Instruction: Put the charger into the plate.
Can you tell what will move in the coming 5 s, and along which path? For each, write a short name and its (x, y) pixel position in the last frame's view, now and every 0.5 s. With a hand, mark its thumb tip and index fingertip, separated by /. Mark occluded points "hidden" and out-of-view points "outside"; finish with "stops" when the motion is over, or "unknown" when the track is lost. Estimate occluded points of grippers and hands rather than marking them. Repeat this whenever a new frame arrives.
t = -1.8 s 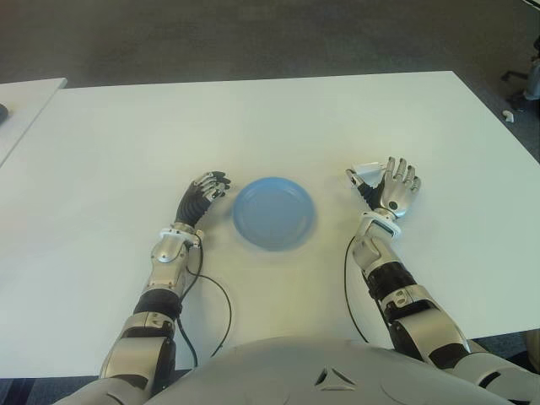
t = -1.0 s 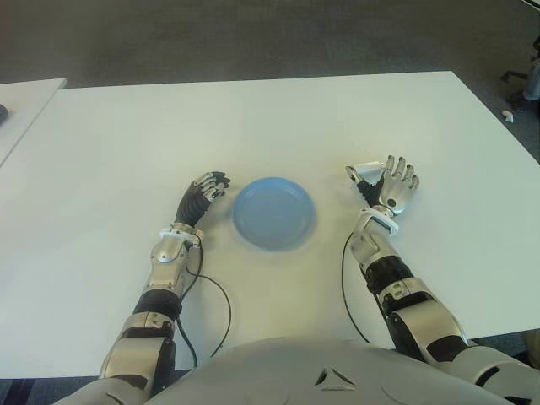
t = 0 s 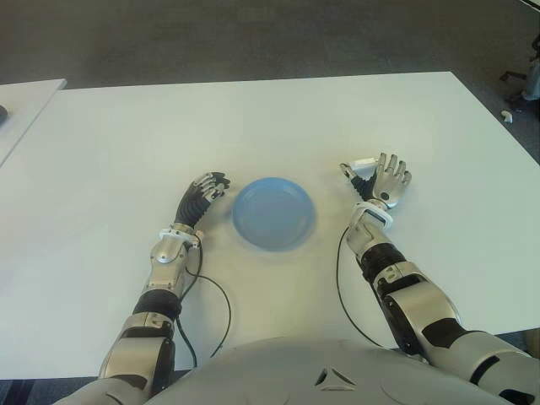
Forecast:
white charger: (364, 170) (360, 168) (358, 167) (357, 167) (355, 166) (354, 166) (353, 165) (353, 165) (354, 165) (357, 162) (358, 161)
right robot hand: (342, 165)/(383, 154) (337, 165)/(378, 154) (336, 165)/(376, 153) (334, 165)/(375, 153) (333, 165)/(373, 152) (331, 165)/(372, 152) (330, 166)/(370, 152) (330, 167)/(368, 152) (330, 167)/(368, 154) (334, 164)/(371, 151) (335, 161)/(372, 149)

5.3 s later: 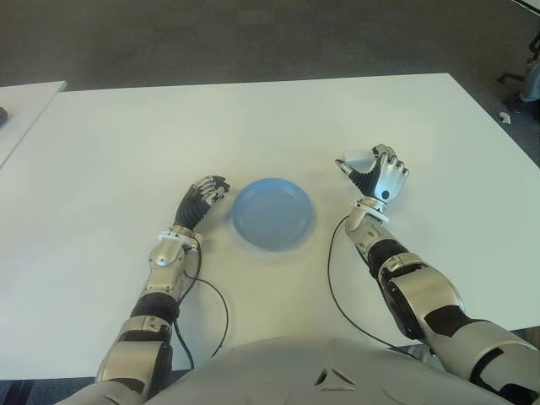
white charger: (359, 160) (359, 159) (343, 160) (322, 163) (290, 172) (282, 186) (276, 196) (273, 200) stops
right robot hand: (336, 160)/(373, 149) (336, 159)/(373, 149) (319, 162)/(356, 149) (300, 166)/(335, 149) (273, 174)/(302, 153) (267, 189)/(289, 165) (262, 200)/(279, 173) (261, 207)/(274, 174) (262, 213)/(268, 170) (266, 202)/(270, 165) (288, 184)/(294, 144)

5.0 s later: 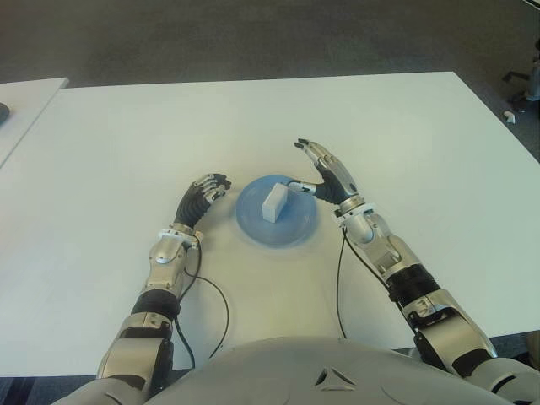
left robot hand: (226, 187)/(225, 176) (226, 187)/(225, 176) (226, 187)/(225, 176) (225, 186)/(224, 175) (225, 179)/(219, 164) (225, 174)/(216, 154) (229, 174)/(219, 154) stops
right robot hand: (288, 184)/(294, 144) (307, 179)/(316, 148) (326, 173)/(338, 152) (345, 168)/(359, 155) (333, 171)/(348, 155) (323, 174)/(337, 155) (318, 176)/(332, 156) (315, 177)/(327, 158) (317, 175)/(329, 157) (323, 174)/(335, 156) (326, 173)/(339, 156)

